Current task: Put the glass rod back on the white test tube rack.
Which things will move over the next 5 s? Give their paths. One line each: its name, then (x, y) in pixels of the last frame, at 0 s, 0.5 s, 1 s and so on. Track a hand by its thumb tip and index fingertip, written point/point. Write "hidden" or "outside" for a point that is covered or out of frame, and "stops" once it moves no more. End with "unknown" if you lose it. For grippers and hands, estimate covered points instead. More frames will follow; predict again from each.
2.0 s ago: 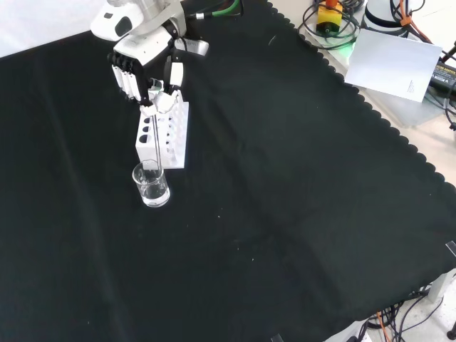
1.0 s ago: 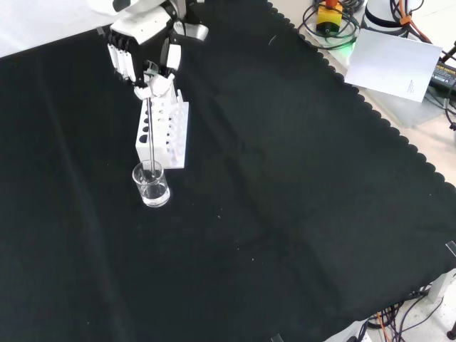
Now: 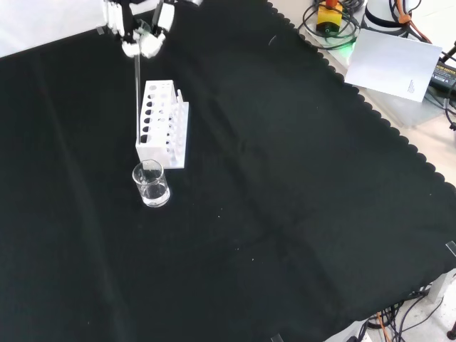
glass rod: (138, 90) (128, 66) (126, 51) (128, 46) (133, 45) (142, 38) (153, 43) (153, 47) (151, 45) (150, 47) (150, 55)
five-fingered robot hand: (145, 48)/(133, 51) (135, 23)/(123, 24) (133, 11)/(121, 11) (134, 7)/(122, 7) (140, 5)/(128, 4) (150, 0)/(138, 0) (160, 4)/(148, 3) (161, 7)/(149, 7) (159, 5)/(147, 4) (157, 7)/(145, 7) (156, 15)/(144, 16)

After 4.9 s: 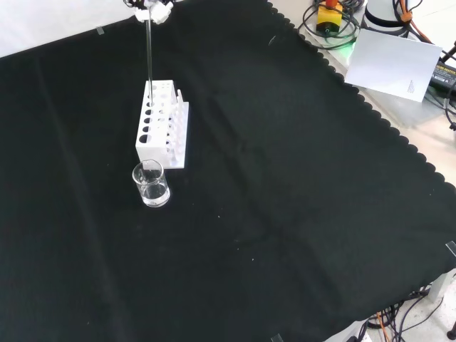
glass rod: (150, 55) (149, 57) (149, 58) (149, 60) (149, 62) (150, 69) (150, 81) (148, 88) (148, 92) (149, 96) (149, 97)
five-fingered robot hand: (156, 14)/(144, 16) (156, 17)/(144, 18) (156, 19)/(144, 20) (156, 20)/(143, 22) (155, 23)/(143, 25) (156, 31)/(144, 33) (155, 44)/(144, 47) (151, 53)/(141, 57) (151, 58)/(140, 62) (151, 62)/(141, 66) (151, 63)/(141, 67)

